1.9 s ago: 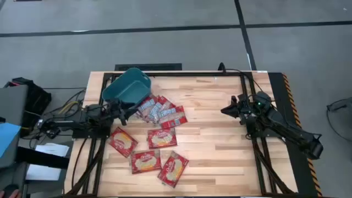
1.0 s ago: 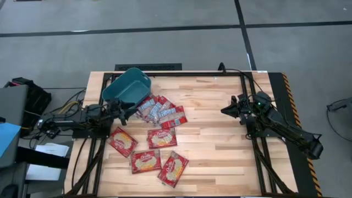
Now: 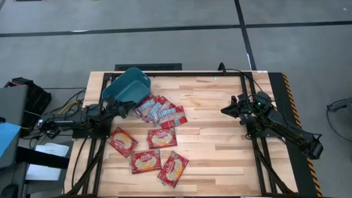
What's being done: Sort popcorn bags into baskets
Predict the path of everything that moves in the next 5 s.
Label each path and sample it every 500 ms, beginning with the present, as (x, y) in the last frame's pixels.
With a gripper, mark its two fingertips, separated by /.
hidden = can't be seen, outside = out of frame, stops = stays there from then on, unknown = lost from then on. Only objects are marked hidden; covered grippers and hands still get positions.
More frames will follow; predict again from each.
red popcorn bag: (123, 142) (123, 142) (123, 142) (123, 142) (122, 142) (122, 143) (123, 143) (129, 143) (135, 143) (139, 140) (139, 130)
red popcorn bag: (146, 162) (146, 162) (146, 162) (146, 162) (146, 162) (146, 162) (147, 162) (153, 161) (159, 160) (163, 160) (163, 160)
red popcorn bag: (173, 169) (173, 169) (173, 169) (173, 169) (173, 169) (173, 169) (174, 169) (178, 170) (183, 172) (186, 173) (186, 173)
robot's left gripper: (133, 101)/(136, 103) (132, 99)/(134, 100) (133, 99)/(130, 99) (139, 120)/(141, 125) (131, 134)/(129, 143) (134, 134)/(130, 143) (132, 141)/(128, 147) (128, 147)/(128, 147) (141, 144)/(141, 144) (150, 135)/(150, 135) (152, 124)/(152, 124)
robot's right gripper: (221, 112)/(220, 111) (221, 108)/(220, 107) (229, 99)/(228, 98) (231, 96)/(230, 94) (228, 99)/(226, 95) stops

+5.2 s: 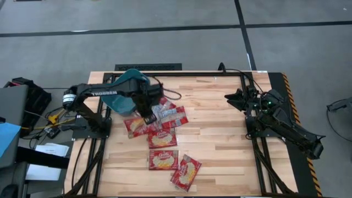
red popcorn bag: (139, 126) (133, 98) (127, 90) (127, 93) (128, 96) stops
red popcorn bag: (162, 138) (162, 138) (162, 138) (162, 138) (162, 138) (162, 138) (162, 138) (163, 138) (166, 138) (169, 137) (168, 132)
robot's left gripper: (148, 116)/(148, 116) (138, 86)/(138, 86) (129, 79)/(129, 79) (131, 86)/(131, 86) (130, 84)/(134, 86) (145, 80)/(151, 84) (145, 114)/(155, 120) (139, 133)/(150, 135) (148, 137)/(156, 137) (155, 139)/(155, 139) (163, 135)/(163, 135)

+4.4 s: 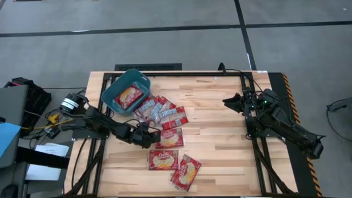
red popcorn bag: (169, 138) (168, 133) (167, 128) (161, 117) (144, 95) (126, 86) (127, 92) (129, 93) (131, 95) stops
robot's left gripper: (153, 138)/(154, 138) (162, 137)/(162, 137) (162, 124)/(162, 124) (157, 110)/(157, 110) (140, 90)/(140, 90) (122, 79)/(122, 79) (124, 83)/(124, 83) (124, 88)/(125, 87) (122, 92)/(125, 89) (122, 90)/(125, 86) (138, 83)/(139, 82)

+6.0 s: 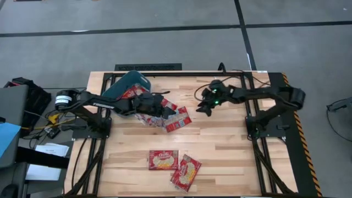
red and blue striped popcorn bag: (176, 119) (176, 122) (177, 124) (179, 118) (184, 115) (188, 108) (192, 98) (194, 94) (194, 94) (193, 93) (190, 92)
red and blue striped popcorn bag: (163, 113) (163, 113) (163, 113) (164, 114) (167, 117) stops
robot's left gripper: (173, 111)/(176, 112) (172, 112)/(175, 113) (170, 112)/(174, 113) (171, 112)/(174, 114) (175, 111)/(177, 113) (176, 107)/(178, 109) (177, 96)/(179, 99) (176, 95)/(180, 98) (176, 91)/(179, 95) (176, 90)/(179, 94) (177, 88)/(180, 92)
robot's right gripper: (195, 112)/(196, 107) (184, 118)/(185, 114) (182, 119)/(182, 119) (186, 113)/(186, 113) (193, 112)/(193, 112) (201, 100)/(201, 100) (205, 92)/(205, 92) (202, 93)/(202, 93) (206, 92)/(206, 92) (205, 90)/(205, 90) (200, 90)/(200, 90)

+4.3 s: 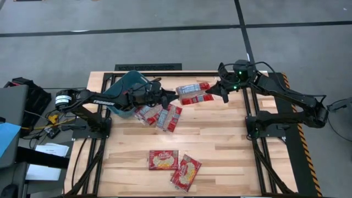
red and blue striped popcorn bag: (195, 93) (191, 92) (189, 90) (187, 85) (168, 80) (142, 82) (133, 91) (131, 96) stops
robot's left gripper: (176, 92)/(179, 95) (176, 90)/(179, 94) (178, 90)/(179, 92) (177, 89)/(177, 89) (166, 85)/(166, 85) (135, 88)/(135, 88) (127, 97)/(127, 97) (124, 102)/(125, 102) (119, 100)/(125, 96) (119, 95)/(127, 91) (127, 92)/(135, 88)
robot's right gripper: (205, 92)/(205, 91) (203, 90)/(203, 89) (199, 88)/(199, 88) (200, 86)/(200, 84) (205, 80)/(206, 75) (206, 80)/(207, 76) (206, 81)/(207, 77) (206, 81)/(207, 77) (205, 84)/(206, 79) (205, 85)/(206, 80) (204, 92)/(204, 86)

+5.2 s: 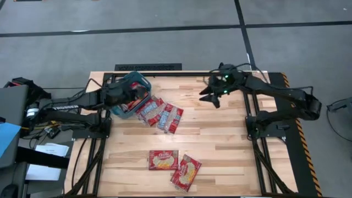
red and blue striped popcorn bag: (170, 119) (170, 119) (170, 119) (169, 121) (170, 127) (172, 125) (173, 120) (175, 126) (179, 128) (181, 128) (183, 126)
robot's left gripper: (144, 88)/(150, 88) (159, 105)/(165, 107) (159, 107)/(165, 109) (159, 106)/(165, 108) (159, 107)/(165, 109) (153, 113)/(160, 115) (157, 111)/(164, 114) (169, 116)/(174, 122) (177, 124)/(178, 125) (179, 125)/(179, 125) (173, 118)/(173, 118)
robot's right gripper: (199, 100)/(199, 95) (184, 106)/(185, 100) (177, 109)/(178, 104) (175, 114)/(176, 108) (176, 118)/(176, 118) (179, 114)/(179, 114) (179, 113)/(179, 113) (180, 119)/(180, 119) (180, 119)/(180, 119) (184, 113)/(184, 112) (197, 92)/(197, 91)

